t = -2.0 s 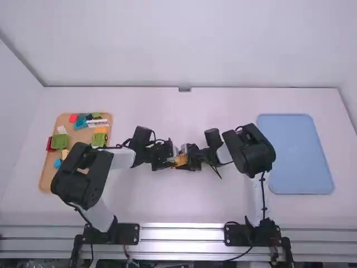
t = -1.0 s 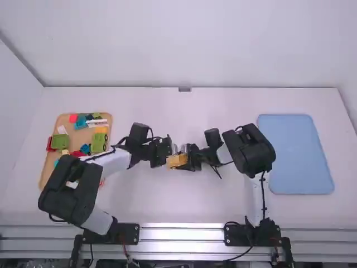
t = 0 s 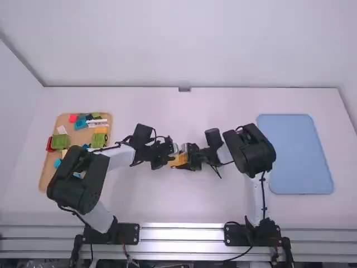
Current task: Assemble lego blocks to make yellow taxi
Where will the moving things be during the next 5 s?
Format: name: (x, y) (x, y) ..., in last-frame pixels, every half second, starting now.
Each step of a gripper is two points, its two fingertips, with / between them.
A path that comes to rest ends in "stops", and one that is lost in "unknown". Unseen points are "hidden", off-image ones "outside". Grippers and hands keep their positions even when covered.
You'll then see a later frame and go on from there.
robot's left gripper: (174, 159)/(174, 159) (175, 153)/(175, 153) (176, 160)/(176, 160) (175, 155)/(175, 155) (163, 127)/(173, 149) (149, 125)/(165, 143) (135, 125)/(157, 134) (91, 140)/(118, 132) (54, 157)/(79, 138) (41, 160)/(61, 138) (38, 165)/(53, 143)
robot's right gripper: (177, 166)/(176, 155) (177, 166)/(176, 155) (177, 167)/(176, 156) (177, 167)/(176, 156) (177, 169)/(177, 150) (188, 165)/(191, 145) (182, 145)/(186, 120) (161, 141)/(164, 116) (146, 137)/(147, 111) (141, 126)/(144, 100) (138, 126)/(143, 100)

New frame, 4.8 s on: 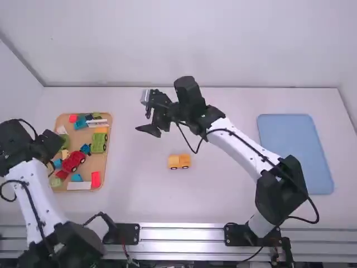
small yellow brick: (65, 154) (65, 154) (65, 154) (65, 154) hidden hidden hidden (115, 116) (127, 117) (137, 117) (142, 118)
robot's left gripper: (39, 164)/(56, 141) (49, 152)/(67, 133) (48, 145)/(67, 134) (57, 152)/(68, 148) (60, 159)/(70, 155) (64, 162)/(70, 159) (63, 159)/(67, 157) (84, 121)/(89, 121) (133, 122)/(138, 125) (145, 120)/(148, 122) (150, 121)/(154, 123)
robot's right gripper: (137, 128)/(141, 102) (139, 125)/(144, 99) (140, 123)/(146, 98) (141, 122)/(147, 96) (142, 121)/(149, 96) (143, 121)/(150, 96) (144, 120)/(151, 96) (151, 103)/(160, 83) (149, 107)/(154, 93) (151, 124)/(158, 108) (150, 122)/(157, 109)

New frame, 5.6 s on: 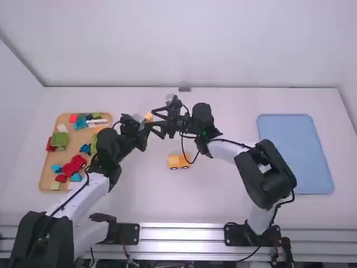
small yellow brick: (148, 118) (152, 120) (159, 120) (178, 126) hidden hidden (204, 158) (205, 158) stops
robot's left gripper: (149, 121)/(153, 123) (153, 121)/(156, 125) (145, 116)/(164, 131) (142, 120)/(161, 132) (142, 120)/(161, 131) (142, 123)/(161, 134) (142, 124)/(161, 135) (142, 125)/(161, 136) (133, 131)/(154, 136) (152, 136)/(167, 151) (158, 138)/(169, 158)
robot's right gripper: (145, 125)/(152, 112) (147, 122)/(151, 114) (152, 117)/(154, 114) (173, 116)/(177, 113) (198, 139)/(203, 136) (199, 154)/(202, 150) (197, 160)/(198, 155) (195, 165)/(197, 146) (202, 144)/(202, 123) (207, 162)/(203, 142) (210, 161)/(205, 142)

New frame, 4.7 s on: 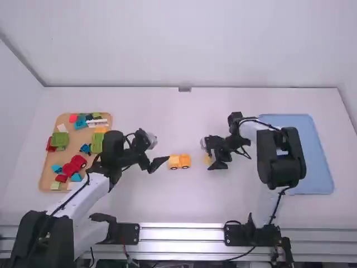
robot's left gripper: (157, 138)/(169, 157) (158, 139)/(169, 159) (158, 139)/(169, 159) (158, 140)/(169, 159) (158, 140)/(169, 160) (157, 141)/(168, 161) (157, 146)/(168, 166) (167, 148)/(172, 170) (173, 148)/(176, 169) (174, 154)/(177, 175) (177, 153)/(179, 173)
robot's right gripper: (208, 168)/(203, 149) (209, 162)/(201, 143) (213, 165)/(203, 149) (211, 165)/(202, 152) (205, 162)/(203, 155) (196, 172)/(196, 152) (198, 156)/(198, 135) (205, 161)/(206, 141) (206, 164)/(206, 150) (207, 160)/(207, 155) (201, 161)/(200, 156)

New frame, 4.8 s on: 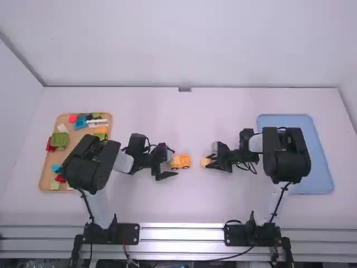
small yellow brick: (206, 162) (194, 152) (186, 158) (185, 160) (191, 160) (200, 161) (206, 162) (205, 161) (201, 160) (188, 158) (184, 160)
robot's left gripper: (175, 153)/(177, 174) (179, 157)/(180, 170) (179, 158)/(180, 170) stops
robot's right gripper: (206, 164)/(205, 159) (193, 155)/(192, 150) (185, 163)/(185, 157) (184, 165)/(184, 155) (189, 164)/(188, 151) (190, 168)/(188, 151) (203, 163)/(206, 142) (204, 165)/(206, 157) (200, 160)/(201, 155) (188, 161)/(187, 156) (185, 163)/(184, 157)

